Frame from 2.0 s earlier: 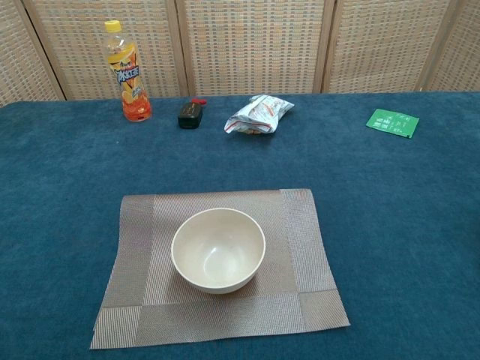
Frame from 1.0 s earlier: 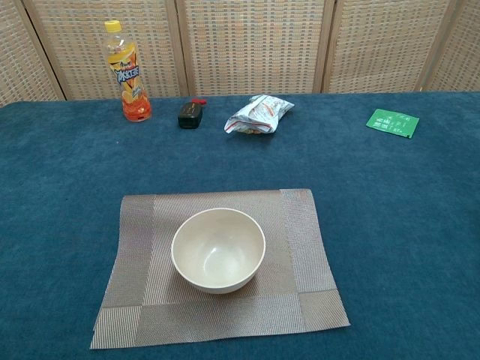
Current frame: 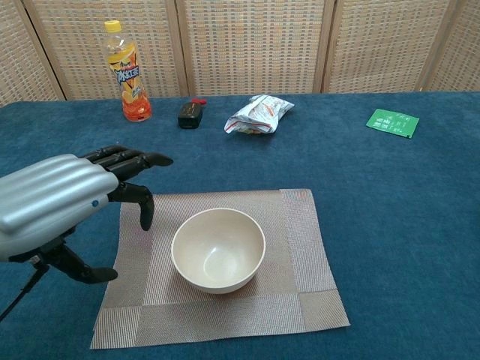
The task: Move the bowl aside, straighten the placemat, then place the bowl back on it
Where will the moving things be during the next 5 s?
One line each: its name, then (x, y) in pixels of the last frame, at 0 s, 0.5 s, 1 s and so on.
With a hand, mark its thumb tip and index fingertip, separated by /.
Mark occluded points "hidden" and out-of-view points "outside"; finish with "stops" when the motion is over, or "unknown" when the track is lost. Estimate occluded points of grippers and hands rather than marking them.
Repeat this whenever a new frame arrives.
cream bowl: (218, 250) (218, 250) (218, 250) (201, 233) (131, 190) (8, 184) (0, 222) (0, 234) (0, 234) (0, 235) hidden
left robot hand: (115, 274)/(145, 228) (161, 288)/(187, 249) (184, 287)/(197, 265) (167, 267)/(173, 256) (103, 225)/(104, 218) (0, 220)/(0, 214) outside outside outside outside (42, 331)/(108, 240)

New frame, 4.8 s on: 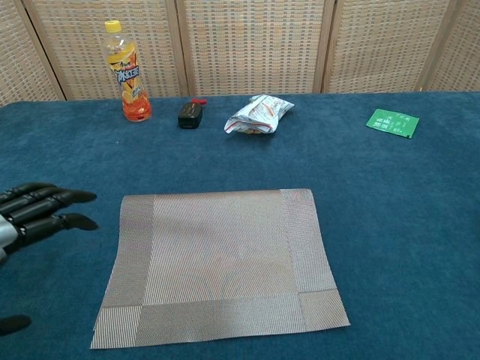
taupe woven placemat: (219, 268) (219, 268) (221, 266) (222, 264) (222, 264) (222, 264) (221, 263) (219, 262) (213, 248) (212, 210) (216, 210)
left robot hand: (29, 321)/(96, 227) (62, 346)/(127, 258) (93, 349)/(150, 273) (106, 343)/(152, 286) (105, 339)/(131, 309) (103, 336)/(113, 326) (101, 322)/(109, 314) (97, 266)/(100, 259) (99, 174)/(98, 166) (103, 110)/(101, 103) (100, 115)/(118, 73)

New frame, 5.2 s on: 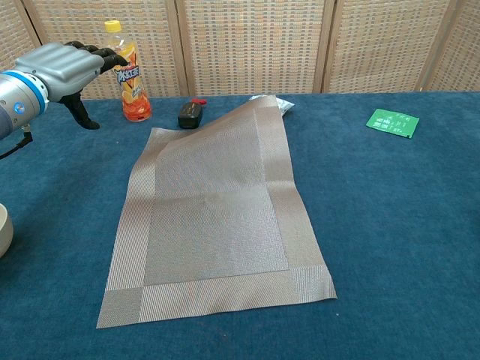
taupe woven placemat: (218, 220) (217, 220) (217, 220) (217, 220) (217, 220) (217, 220) (217, 220) (215, 218) (211, 213) (211, 211) (209, 209)
left robot hand: (97, 127)/(127, 64) (83, 120)/(115, 49) outside outside outside outside outside outside outside outside outside
right robot hand: outside outside outside (478, 281)/(455, 165) (381, 324)/(326, 212) (341, 310)/(297, 205) (323, 313)/(284, 218) (303, 302)/(268, 217) (294, 290)/(263, 212) (296, 287)/(265, 205) (301, 263)/(271, 211)

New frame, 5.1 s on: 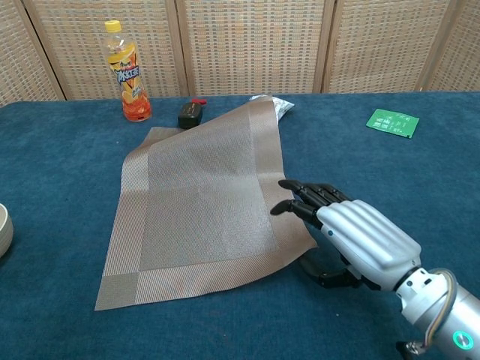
taupe woven placemat: (209, 209) (209, 209) (210, 209) (218, 212) (260, 235) (311, 239) (333, 217) (328, 228) stops
left robot hand: outside outside outside outside outside outside outside outside outside (42, 190)/(84, 92) (130, 199)/(176, 121)
right robot hand: (301, 258)/(272, 212) (301, 255)/(292, 246) (303, 256)/(299, 251) (325, 245)/(321, 241) (401, 246)/(395, 241) (460, 186)/(451, 181) (466, 125)/(458, 119) outside outside outside outside

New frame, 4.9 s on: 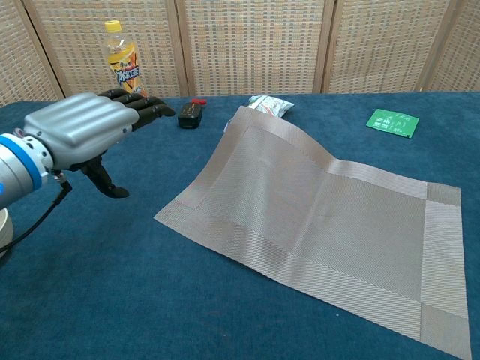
taupe woven placemat: (328, 228) (328, 228) (328, 228) (330, 227) (331, 227) (327, 227) (302, 228) (276, 241) (266, 258) (263, 263) (261, 265)
left robot hand: (127, 194)/(173, 114) (143, 218)/(189, 148) (149, 227)/(197, 163) (176, 209)/(215, 159) (182, 203)/(205, 183) (170, 205)/(182, 195) (142, 204)/(149, 197) (110, 228)/(118, 222) (89, 277)/(108, 264) (71, 308)/(137, 245) (23, 324)/(114, 199)

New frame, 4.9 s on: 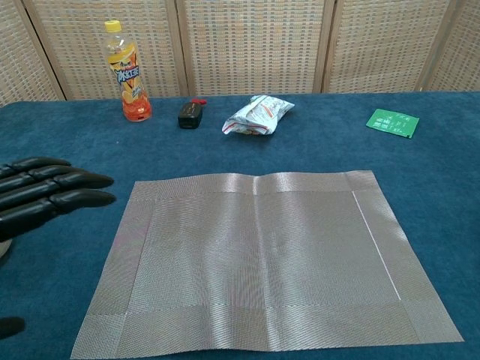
cream bowl: (0, 235) (0, 235) (0, 235) (0, 235) (0, 228) (15, 210) (123, 192) (218, 205) (253, 220) (249, 222) (249, 222)
left robot hand: (23, 324)/(114, 199) outside outside outside outside (0, 247)/(0, 239) (101, 233)/(97, 225) (193, 242)/(190, 234) (221, 250)/(224, 241) (199, 259)/(247, 197) (83, 205)/(127, 104)

